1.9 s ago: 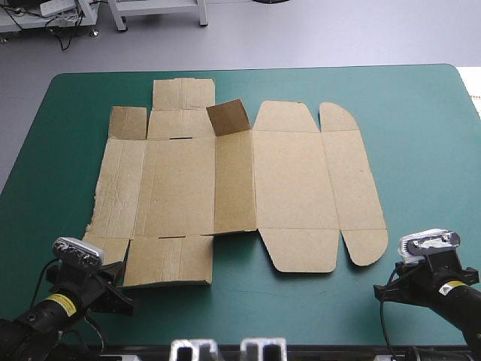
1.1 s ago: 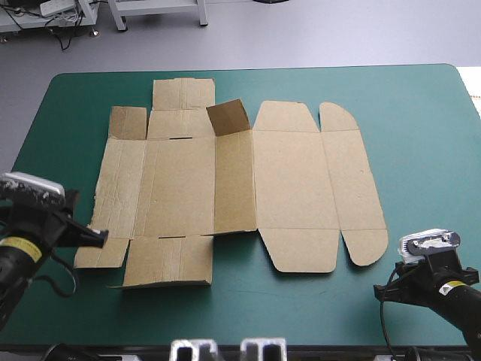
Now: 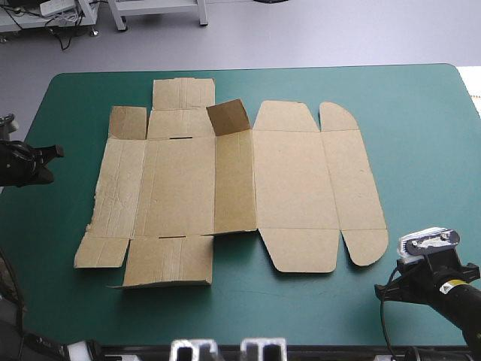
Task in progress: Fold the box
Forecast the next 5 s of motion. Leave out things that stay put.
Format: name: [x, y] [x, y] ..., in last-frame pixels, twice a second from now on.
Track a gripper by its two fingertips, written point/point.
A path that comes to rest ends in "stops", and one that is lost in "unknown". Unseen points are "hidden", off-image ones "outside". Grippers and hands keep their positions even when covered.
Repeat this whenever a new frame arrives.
brown cardboard box: [233, 182] [233, 182] [233, 182] [233, 182] [243, 181] [249, 181] [255, 156] [252, 216] [262, 224] stops
left gripper: [53, 176]/[53, 180] [70, 186]/[63, 193] [87, 195]/[74, 205] [107, 203]/[92, 214] [130, 205]/[119, 213] [134, 213]/[132, 216] [154, 143]/[151, 146] [182, 150]/[179, 147] [197, 141]/[196, 137] [206, 144]/[205, 141] [214, 148]/[213, 145]
right gripper: [397, 262]/[401, 261] [397, 262]/[401, 261] [397, 262]/[401, 261] [397, 262]/[401, 261] [397, 262]/[401, 261] [397, 262]/[401, 261] [397, 262]/[401, 261] [397, 262]/[401, 261] [397, 262]/[401, 260] [398, 212]/[403, 210] [400, 160]/[404, 157]

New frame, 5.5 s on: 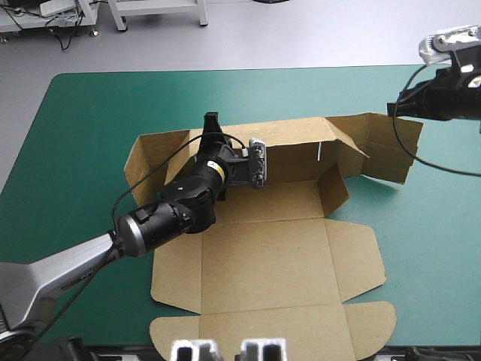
brown cardboard box: [265, 226] [274, 229] [274, 230] [272, 231] [269, 233] [270, 233] [270, 232] [271, 231] [273, 230] stops
left gripper: [223, 153]/[222, 149] [233, 156]/[232, 153] [232, 156]/[231, 153] [232, 156]/[231, 153] [232, 156]/[231, 153] [232, 157]/[231, 153] [232, 157]/[231, 153] [232, 157]/[231, 153] [234, 156]/[233, 152] [238, 155]/[237, 151] [242, 162]/[243, 140]
right gripper: [402, 105]/[405, 102] [379, 82]/[381, 79] [370, 102]/[372, 99] [364, 138]/[365, 135] [355, 166]/[358, 163] [348, 171]/[354, 173] [340, 177]/[350, 184] [334, 180]/[346, 192] [335, 173]/[343, 190] [335, 169]/[341, 189] [336, 168]/[342, 188]

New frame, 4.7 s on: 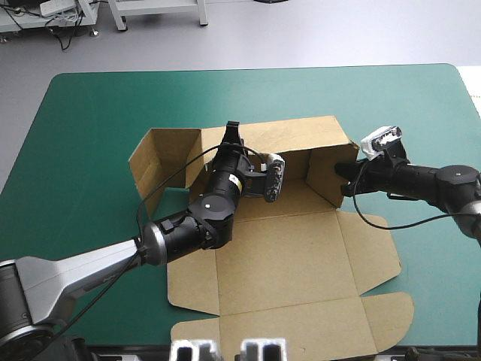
left gripper: [240, 154]/[240, 150] [245, 166]/[245, 132] [269, 152]/[263, 108] [160, 84]/[130, 64] [90, 121]/[66, 115] [83, 130]/[66, 122] [75, 139]/[66, 130] [73, 141]/[66, 132] [71, 142]/[65, 135] [68, 143]/[64, 138] [72, 140]/[69, 137]
right gripper: [335, 168]/[341, 189] [337, 168]/[342, 188] [338, 166]/[343, 184] [332, 164]/[336, 179] [326, 160]/[331, 165] [321, 160]/[329, 162] [316, 160]/[328, 160] [326, 131]/[340, 137] [329, 125]/[344, 131] [322, 151]/[335, 150] [315, 144]/[321, 142]

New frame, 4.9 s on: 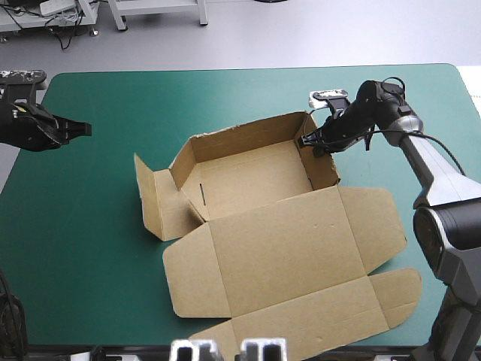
brown cardboard box: [280, 233] [275, 187] [263, 128] [253, 124] [247, 119] [241, 115] [241, 115] [247, 116] [253, 118] [251, 117] [249, 126]
left gripper: [68, 143]/[65, 139] [84, 129]/[81, 125] [74, 103]/[72, 99] [76, 92]/[75, 88] [105, 82]/[104, 78] [131, 77]/[130, 73] [139, 75]/[138, 71] [142, 73]/[141, 70] [147, 73]/[146, 69] [158, 80]/[155, 73] [163, 82]/[159, 77]
right gripper: [316, 155]/[322, 153] [314, 95]/[320, 95] [334, 45]/[339, 46] [335, 26]/[341, 32] [329, 15]/[335, 23] [318, 14]/[324, 21] [311, 17]/[317, 23] [307, 22]/[314, 27] [304, 26]/[310, 29] [300, 27]/[307, 31] [296, 38]/[303, 41]

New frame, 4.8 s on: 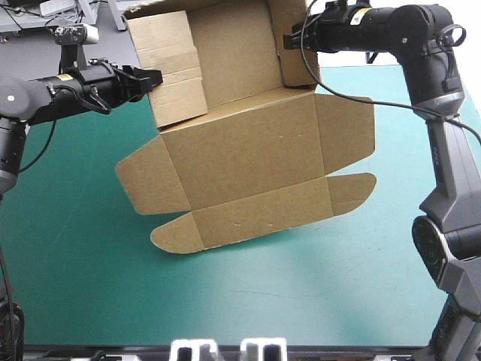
brown cardboard box: [247, 120] [253, 137] [240, 208] [247, 223] [254, 234] [256, 237] stops
left gripper: [162, 80]/[160, 74] [164, 86]/[156, 84] [177, 139]/[171, 139] [184, 153]/[178, 153] [191, 165]/[185, 165] [195, 170]/[186, 169] [202, 173]/[183, 170] [197, 177]/[169, 174] [159, 187]/[135, 182] [120, 197]/[100, 190] [109, 252]/[99, 248]
right gripper: [292, 32]/[300, 36] [302, 49]/[309, 51] [298, 125]/[303, 126] [302, 145]/[307, 145] [307, 162]/[312, 161] [304, 164]/[316, 162] [303, 157]/[322, 153] [309, 150]/[328, 144] [310, 156]/[328, 150] [311, 161]/[328, 157] [310, 167]/[316, 165]

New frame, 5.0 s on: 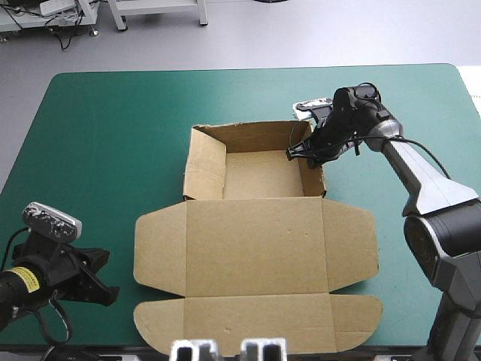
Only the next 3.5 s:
brown cardboard box: [257, 236] [333, 219] [372, 217] [410, 217] [415, 218] stops
left gripper: [109, 254]/[99, 250] [109, 254]/[101, 250] [108, 252]/[100, 248] [107, 249]/[99, 245] [93, 243]/[86, 239] [89, 227]/[81, 224] [111, 259]/[105, 256] [113, 278]/[107, 275]
right gripper: [310, 167]/[316, 165] [369, 132]/[374, 130] [422, 150]/[427, 149] [475, 170]/[479, 170] outside outside [444, 191]/[453, 189] [411, 250]/[418, 249]

